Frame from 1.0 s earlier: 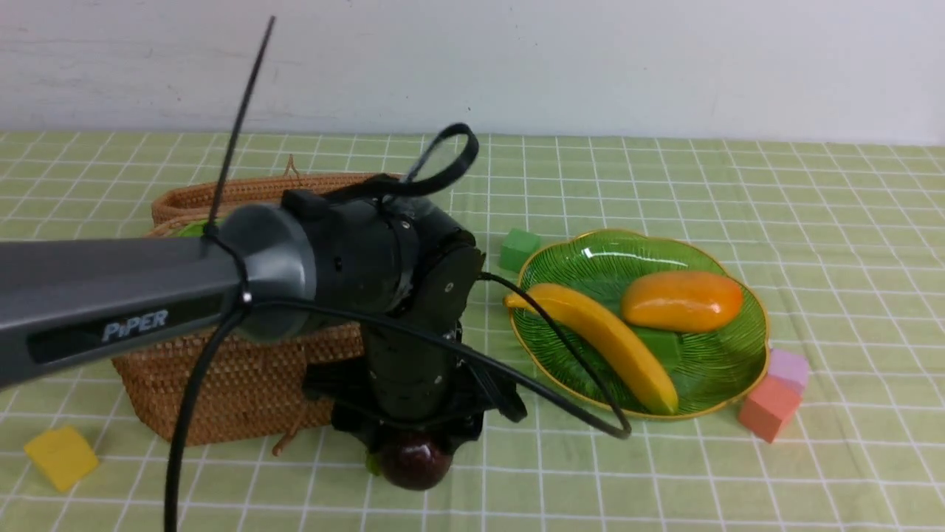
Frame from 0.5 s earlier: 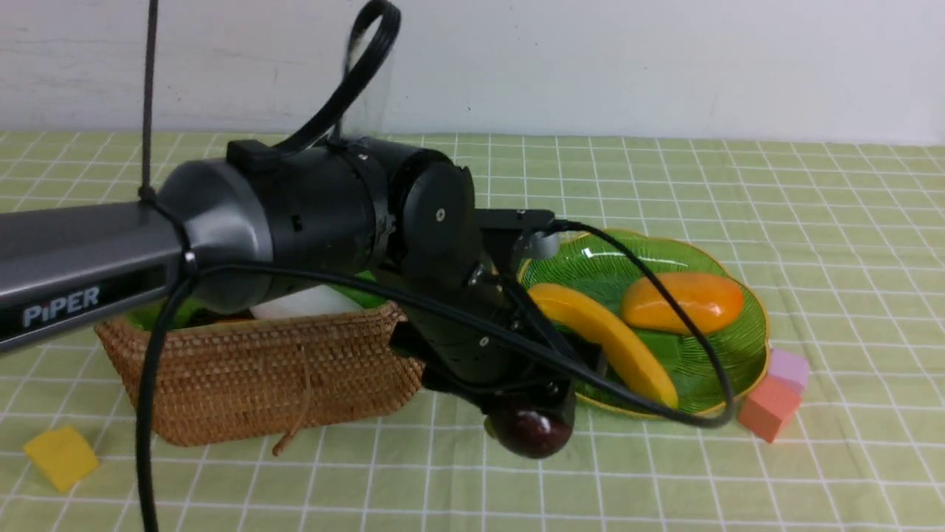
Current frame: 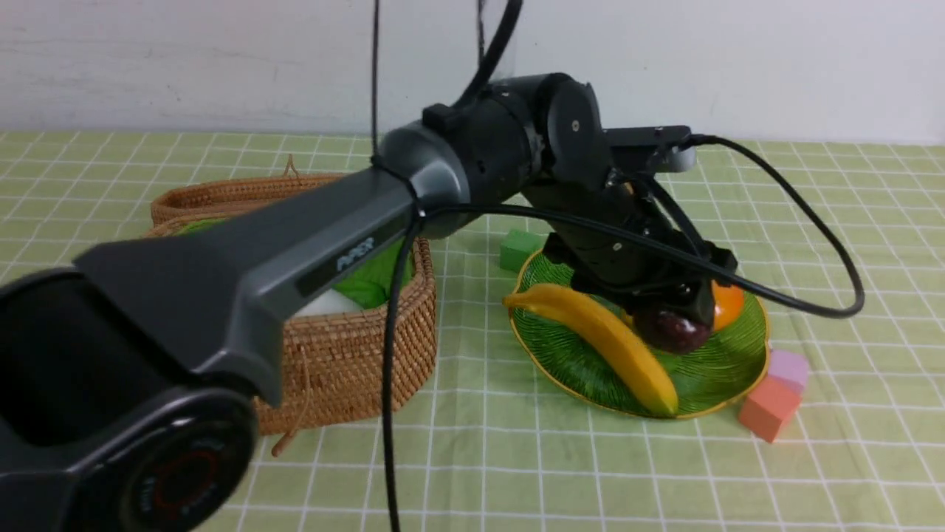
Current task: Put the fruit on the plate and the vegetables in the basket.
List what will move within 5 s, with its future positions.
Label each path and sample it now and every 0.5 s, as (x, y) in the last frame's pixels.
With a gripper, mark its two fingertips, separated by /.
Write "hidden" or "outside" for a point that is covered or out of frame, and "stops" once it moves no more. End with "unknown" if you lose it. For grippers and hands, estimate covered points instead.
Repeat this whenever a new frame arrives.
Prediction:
dark purple round fruit: (675, 322) (689, 337) (697, 349) (685, 349) stops
robot's left gripper: (645, 302)/(706, 311) (680, 311)/(749, 323) (618, 240)/(675, 254) outside outside outside outside outside outside outside outside

